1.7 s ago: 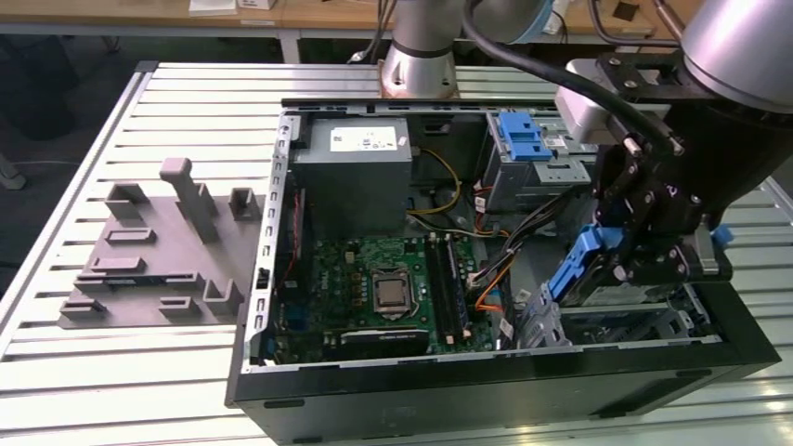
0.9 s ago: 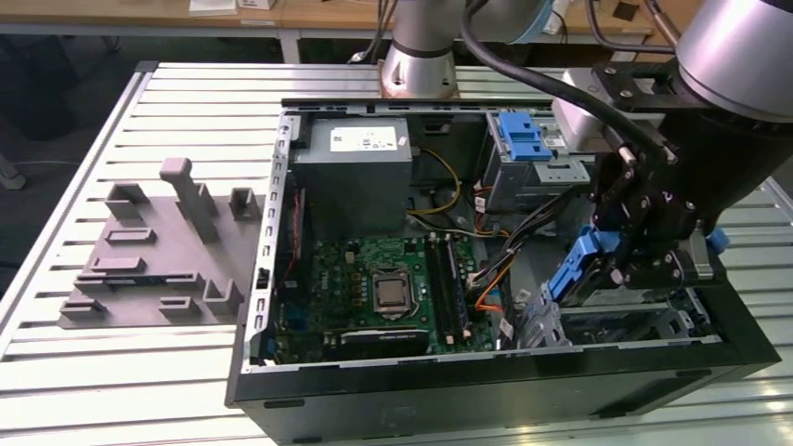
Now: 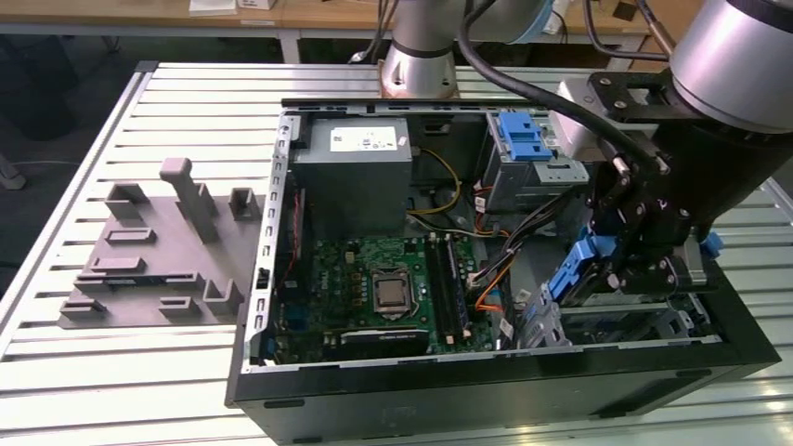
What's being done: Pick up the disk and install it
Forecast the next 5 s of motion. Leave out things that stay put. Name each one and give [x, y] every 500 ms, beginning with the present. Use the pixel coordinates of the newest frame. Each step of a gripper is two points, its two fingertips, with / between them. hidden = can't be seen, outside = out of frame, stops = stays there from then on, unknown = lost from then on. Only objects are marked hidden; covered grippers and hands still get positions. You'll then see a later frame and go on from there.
hard disk in blue caddy: [627, 275] [625, 277] [622, 280] [620, 282] [618, 284] [617, 285] [616, 286] [616, 286] [610, 292] [603, 298] [597, 304]
gripper: [591, 259]/[602, 286] [589, 262]/[600, 289] [588, 264]/[598, 291] [586, 267]/[596, 293] [584, 269]/[595, 296] [583, 271]/[593, 298] [582, 273]/[592, 299] [582, 273]/[592, 299] [581, 268]/[594, 304] [580, 266]/[595, 306] [582, 274]/[591, 299]

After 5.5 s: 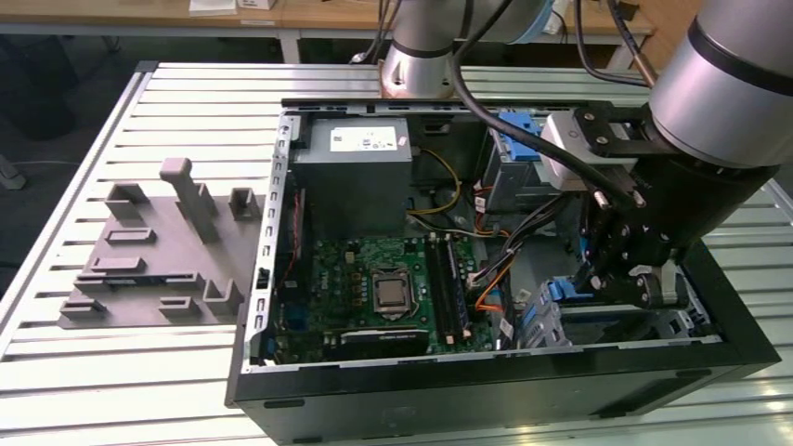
gripper: [585, 283]/[588, 290] [586, 286]/[586, 287] [586, 286]/[586, 287] [586, 286]/[586, 287] [589, 286]/[590, 287] [603, 285]/[603, 286] [611, 284]/[612, 285] [612, 284]/[612, 285] [613, 283]/[614, 283] [616, 280]/[617, 280] [619, 278]/[619, 279]

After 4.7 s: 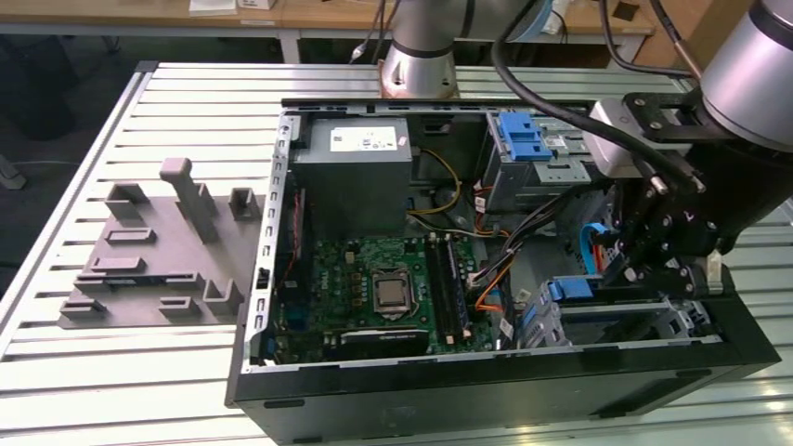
gripper: [617, 279]/[618, 279] [620, 278]/[621, 279] [628, 277]/[628, 277] [633, 275]/[633, 275] [633, 275]/[633, 275] [633, 275]/[633, 275] [634, 274]/[634, 275] [642, 272]/[642, 273] [642, 264]/[642, 264] [644, 255]/[644, 256] [644, 248]/[644, 248]

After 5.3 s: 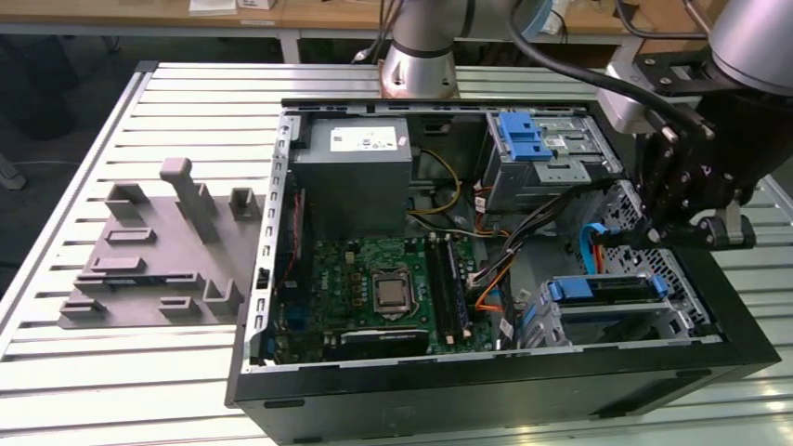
gripper: [642, 242]/[642, 243] [638, 236]/[639, 236] [638, 235]/[638, 235] [636, 232]/[637, 233] [630, 223]/[636, 234] [628, 227]/[638, 245] [626, 230]/[636, 248] [626, 227]/[636, 244] stops

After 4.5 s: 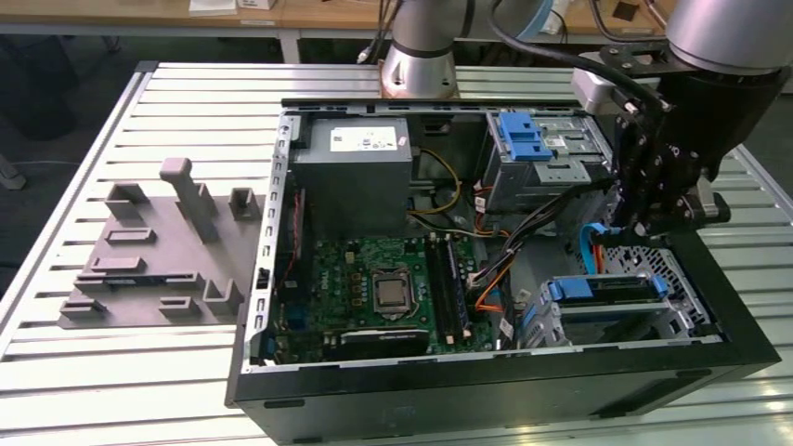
gripper: [622, 225]/[631, 242] [620, 225]/[630, 242] [623, 229]/[629, 239] [623, 229]/[628, 239] [624, 232]/[627, 237] [625, 238]/[628, 243] [626, 249]/[630, 255] [627, 253]/[630, 258] [627, 253]/[630, 259] [628, 260]/[631, 266] [629, 268]/[632, 273]

